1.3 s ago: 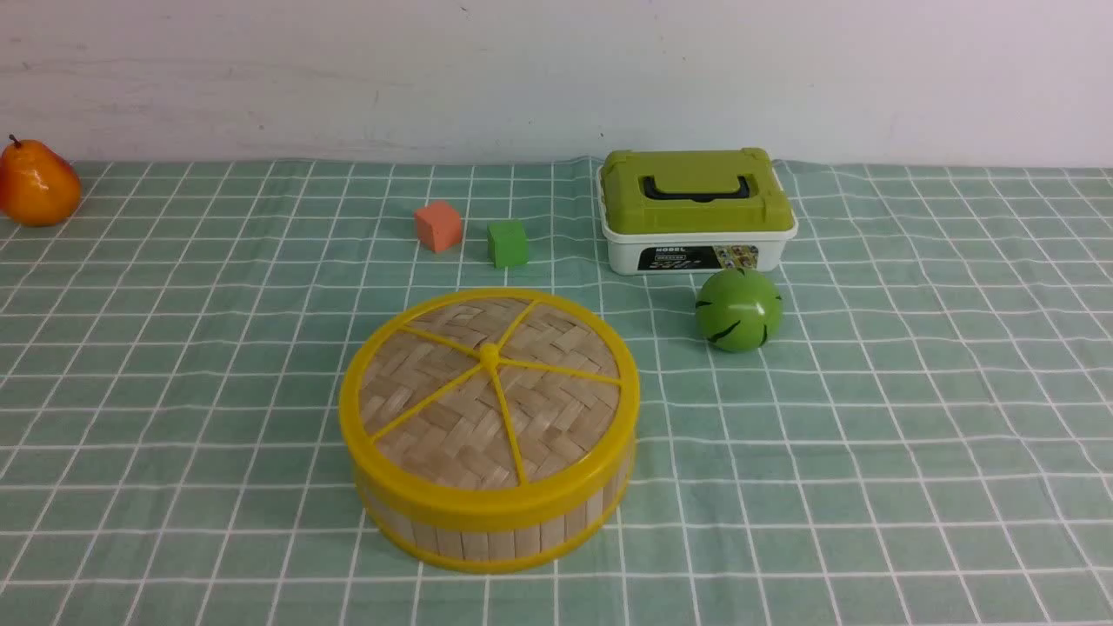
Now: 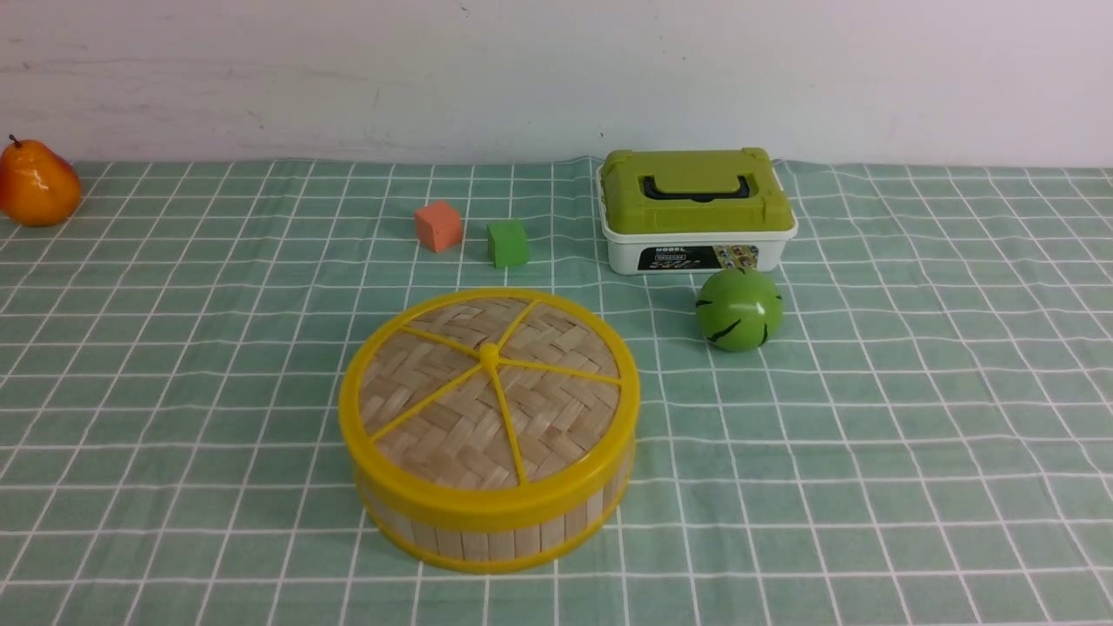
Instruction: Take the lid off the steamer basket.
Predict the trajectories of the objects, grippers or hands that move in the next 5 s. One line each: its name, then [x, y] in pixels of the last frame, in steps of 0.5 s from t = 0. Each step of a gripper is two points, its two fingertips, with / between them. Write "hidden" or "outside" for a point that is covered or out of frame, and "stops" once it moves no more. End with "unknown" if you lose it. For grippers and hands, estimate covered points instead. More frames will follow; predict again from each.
yellow-rimmed woven steamer lid: [489, 400] [489, 400] [489, 400] [489, 400] [489, 400] [489, 400] [489, 400] [549, 383] [649, 354] [749, 326] [852, 442]
robot's right gripper: outside outside outside outside outside [985, 359]/[987, 357] [643, 323]/[648, 316] [473, 347]/[516, 311] [479, 352]/[488, 345] [660, 210]/[671, 202] [844, 386]/[856, 381]

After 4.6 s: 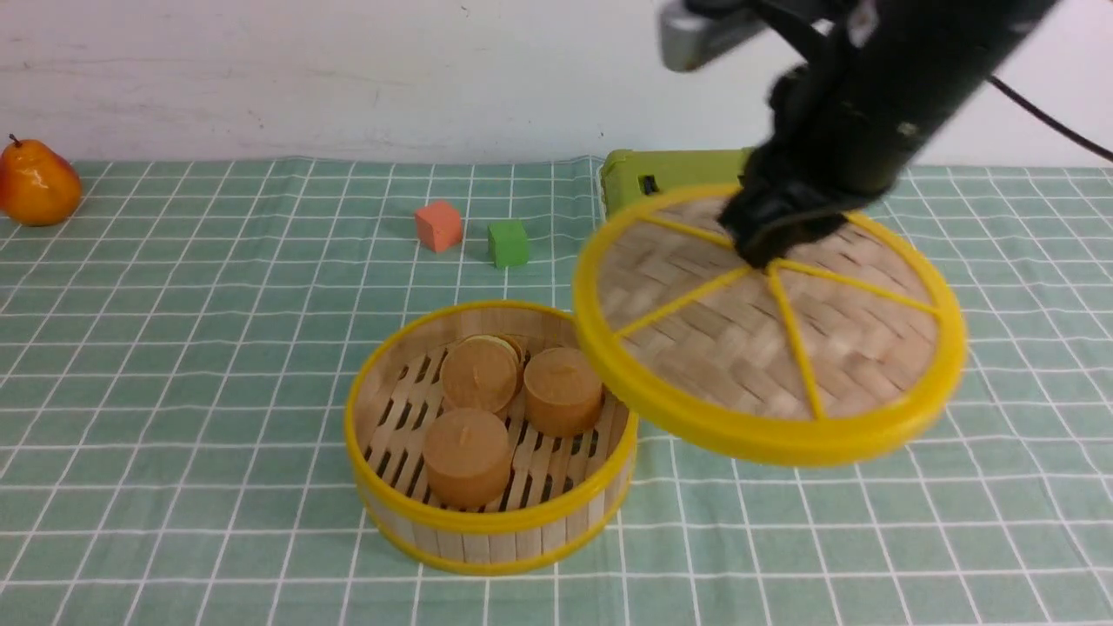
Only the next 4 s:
yellow-rimmed woven steamer lid: [769, 320] [848, 445] [833, 459] stops
robot's right gripper: [749, 245]/[760, 237] [842, 388]/[853, 381] [822, 404]/[858, 390] [1075, 339]/[1084, 335] outside outside outside outside outside

